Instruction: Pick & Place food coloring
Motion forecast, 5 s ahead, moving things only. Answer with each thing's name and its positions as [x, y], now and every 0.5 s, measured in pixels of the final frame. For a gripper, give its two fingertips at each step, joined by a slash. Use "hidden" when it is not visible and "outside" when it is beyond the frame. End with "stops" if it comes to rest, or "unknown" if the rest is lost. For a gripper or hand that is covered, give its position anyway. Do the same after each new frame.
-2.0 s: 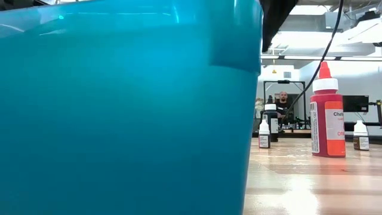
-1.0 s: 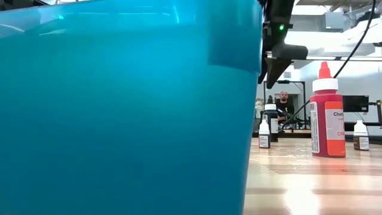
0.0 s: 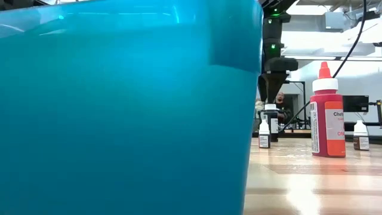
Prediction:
large black food coloring bottle: [270, 121] [270, 121] [270, 117] [271, 112] hidden hidden hidden hidden hidden hidden hidden
robot's right gripper: [270, 103]/[263, 102] [271, 113]/[265, 112] [270, 112]/[267, 111] [262, 85]/[257, 86] [254, 46]/[247, 48] [262, 12]/[252, 17] outside outside outside [224, 31]/[206, 39] [224, 51]/[202, 60]

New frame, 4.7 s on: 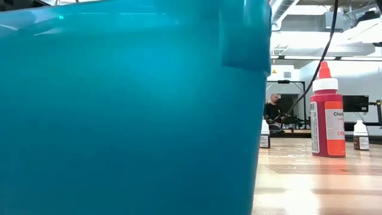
large orange food coloring bottle: [327, 115] [327, 115] [327, 115] [327, 115] [327, 115] [327, 115] [327, 112] [327, 94] [332, 46] [346, 8] [318, 2]
robot's right gripper: [224, 51]/[206, 57] [230, 50]/[203, 61] [266, 1]/[237, 18] [295, 42]/[278, 45] [336, 60]/[312, 70] [333, 85]/[309, 92] [331, 98]/[316, 102] [329, 76]/[315, 82] [340, 22]/[319, 37] outside outside

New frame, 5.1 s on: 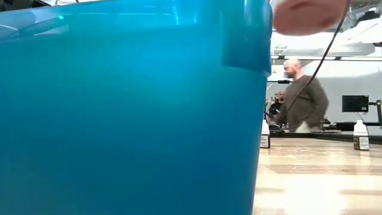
blue plastic bin: [130, 110] [130, 110] [130, 110] [130, 110] [138, 110] stops
robot's right gripper: outside outside outside [249, 13]/[215, 28] [256, 14]/[219, 30] [253, 9]/[212, 28] [250, 8]/[207, 28] outside outside outside outside

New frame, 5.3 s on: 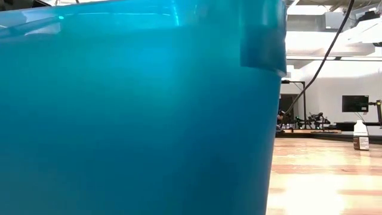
blue plastic bin: [139, 110] [120, 116] [100, 121] [90, 123] [82, 124] [84, 124] [85, 124] [85, 124] [89, 124] [95, 124] [100, 124]
large orange food coloring bottle: hidden hidden [176, 106] [166, 109] [164, 113] [167, 114] [169, 114] [169, 114] [170, 114] [169, 115] [167, 116]
robot's right gripper: outside [244, 91]/[244, 91] [189, 93]/[189, 93] [166, 91]/[166, 91] [172, 93]/[172, 93] [173, 79]/[173, 79] [155, 85]/[155, 85] [154, 102]/[154, 102] [168, 114]/[168, 114] [174, 107]/[174, 107] [181, 93]/[181, 93]

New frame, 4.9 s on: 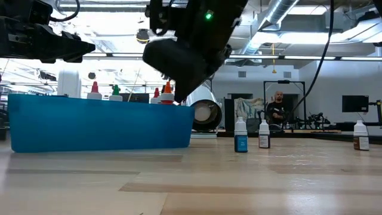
blue plastic bin: [100, 124] [100, 124] [100, 124] [100, 124] [100, 124] [100, 124] [101, 124] [103, 124] [129, 124] [141, 124] [160, 124]
large black food coloring bottle: [164, 118] [164, 118] [164, 118] [164, 118] [164, 118] [164, 118] [165, 118] [165, 118] [184, 118] [190, 118] [205, 118]
large orange food coloring bottle: [167, 116] [167, 116] [167, 116] [167, 116] [167, 116] [167, 116] [168, 116] [169, 116] [185, 117] [193, 117] [209, 117]
robot's right gripper: [179, 98]/[179, 98] [234, 58]/[234, 58] [271, 56]/[258, 52] [256, 98]/[240, 91] [200, 38]/[190, 43] [184, 88]/[174, 84] [188, 115]/[178, 110] [192, 118]/[189, 117] [199, 119]/[198, 119] [213, 122]/[212, 121] [230, 124]/[230, 124]

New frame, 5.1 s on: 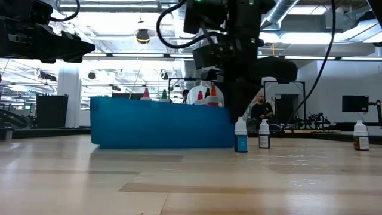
blue plastic bin: [164, 124] [191, 124] [206, 125] [221, 127] [233, 127] [245, 127] [241, 125] [243, 125] [246, 126] stops
large black food coloring bottle: [208, 118] [226, 119] [239, 119] [252, 119] [264, 118] [277, 118] [270, 117] [271, 118] [275, 119] stops
large orange food coloring bottle: [213, 117] [233, 118] [248, 118] [262, 119] [276, 118] [290, 118] [281, 115] [282, 116] [285, 117] stops
small dark red dropper bottle: [264, 135] [267, 134] [275, 135] [284, 135] [300, 136] [319, 137] stops
small blue dropper bottle: [241, 136] [241, 136] [241, 136] [241, 136] [241, 136] [251, 137] stops
robot's right gripper: [234, 124]/[234, 124] [258, 125]/[257, 124] [274, 125]/[273, 125] [290, 124]/[289, 124] [308, 124]/[308, 124] [329, 123]/[328, 123] [302, 119]/[302, 119] [311, 118]/[310, 118] [313, 118]/[305, 117] [296, 67]/[286, 67] [323, 98]/[306, 98]

